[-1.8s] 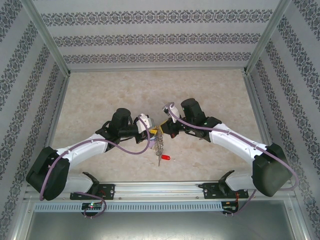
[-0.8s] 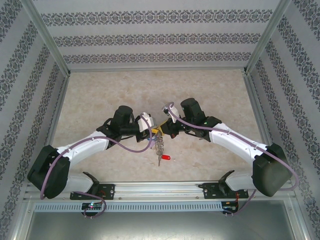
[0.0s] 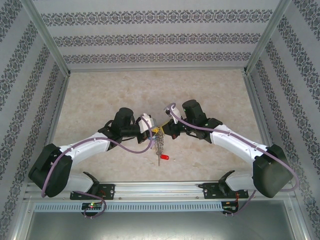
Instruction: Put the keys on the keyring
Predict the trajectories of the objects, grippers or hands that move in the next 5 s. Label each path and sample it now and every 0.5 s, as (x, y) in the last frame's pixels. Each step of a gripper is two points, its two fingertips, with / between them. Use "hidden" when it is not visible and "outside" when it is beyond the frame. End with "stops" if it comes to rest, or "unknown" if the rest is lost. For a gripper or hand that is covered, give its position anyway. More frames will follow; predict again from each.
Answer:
metal keyring disc with tagged keys: (159, 142) (159, 142) (159, 141) (159, 140) (160, 138) (160, 137) (161, 137) (162, 138) (162, 139) (163, 145) (165, 147)
robot's left gripper: (158, 130)/(158, 130) (158, 130)/(158, 130) (158, 130)/(158, 130) (158, 129)/(158, 129) (158, 127)/(158, 127) (158, 127)/(158, 127) (159, 126)/(159, 126) (158, 128)/(158, 128) (162, 129)/(162, 129) (175, 140)/(175, 140) (176, 139)/(176, 145)
robot's right gripper: (161, 128)/(161, 128) (161, 128)/(162, 128) (161, 127)/(161, 127) (161, 126)/(162, 126) (163, 125)/(163, 125) (163, 124)/(163, 124) (161, 122)/(161, 122) (162, 124)/(162, 124) (169, 124)/(173, 123) (188, 128)/(194, 129) (189, 135)/(194, 137)

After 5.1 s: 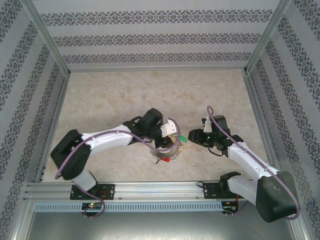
metal keyring disc with tagged keys: (166, 147) (165, 145) (165, 145) (164, 145) (162, 145) (163, 132) (163, 121) (162, 112) (162, 104) (164, 94) (165, 92)
robot's left gripper: (173, 136)/(175, 143) (144, 136)/(152, 139) (147, 139)/(155, 139) (150, 140)/(157, 139) (153, 140)/(158, 139) (149, 130)/(155, 130) (144, 123)/(153, 121) (152, 112)/(154, 112) (154, 101)/(154, 101) (155, 88)/(155, 89) (156, 88)/(157, 89)
robot's right gripper: (188, 136)/(193, 138) (178, 148)/(183, 149) (176, 148)/(181, 150) (172, 147)/(175, 148) (172, 145)/(173, 145) (174, 136)/(174, 136) (173, 119)/(173, 120) (172, 115)/(172, 115) (173, 108)/(176, 109) (189, 105)/(193, 101) (172, 119)/(174, 115)

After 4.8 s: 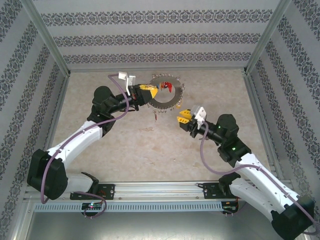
metal keyring disc with tagged keys: (165, 92) (164, 91) (163, 93) (161, 96) (160, 98) (159, 101) stops
robot's left gripper: (156, 88)/(156, 89) (155, 87)/(155, 88) (153, 89)/(153, 90) (153, 93)/(153, 95) (152, 95)/(152, 96) stops
robot's right gripper: (177, 117)/(180, 113) (170, 116)/(172, 112) (170, 115)/(173, 111) (173, 115)/(175, 111) (175, 115)/(176, 113) (172, 114)/(173, 113) (170, 114)/(172, 112) (169, 115)/(171, 113) (168, 116)/(170, 112) (169, 114)/(171, 111) (169, 113)/(170, 111)

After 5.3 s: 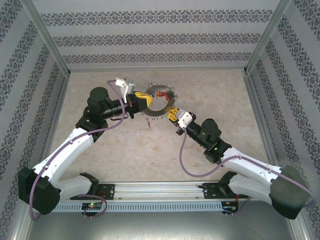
metal keyring disc with tagged keys: (158, 101) (158, 100) (155, 102) (155, 109) (158, 119) (165, 129) (162, 135) (162, 137) (162, 139) stops
robot's left gripper: (151, 97)/(151, 98) (150, 96)/(151, 97) (147, 98)/(148, 99) (144, 105)/(149, 105) (146, 122)/(151, 120) (142, 127)/(149, 125) (135, 115)/(143, 116) (145, 118)/(149, 123) (157, 124)/(157, 130) (159, 127)/(160, 133) (160, 127)/(161, 131)
robot's right gripper: (169, 112)/(170, 111) (169, 111)/(170, 111) (170, 112)/(170, 112) (170, 115)/(170, 115) (168, 116)/(168, 116) (170, 119)/(170, 119) (167, 123)/(167, 123) (165, 126)/(166, 126) (165, 127)/(165, 127) (164, 128)/(164, 128) (163, 129)/(163, 128)

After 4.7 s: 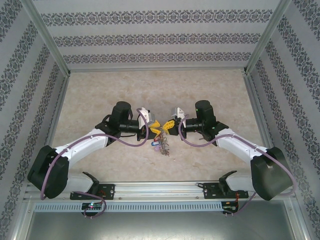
robot's left gripper: (160, 126)/(161, 132) (160, 128)/(161, 131) (160, 130)/(160, 130) (160, 130)/(160, 130) (160, 131)/(160, 131) (160, 131)/(160, 131) (157, 129)/(158, 135) (159, 125)/(160, 129) (160, 126)/(160, 127) (160, 126)/(160, 126) (155, 128)/(155, 128)
robot's right gripper: (163, 129)/(163, 128) (163, 129)/(163, 128) (164, 131)/(165, 126) (165, 130)/(165, 125) (164, 132)/(164, 127) (162, 131)/(162, 129) (164, 128)/(164, 128) (162, 127)/(162, 127) (162, 126)/(162, 126) (162, 126)/(162, 126) (168, 129)/(169, 123)

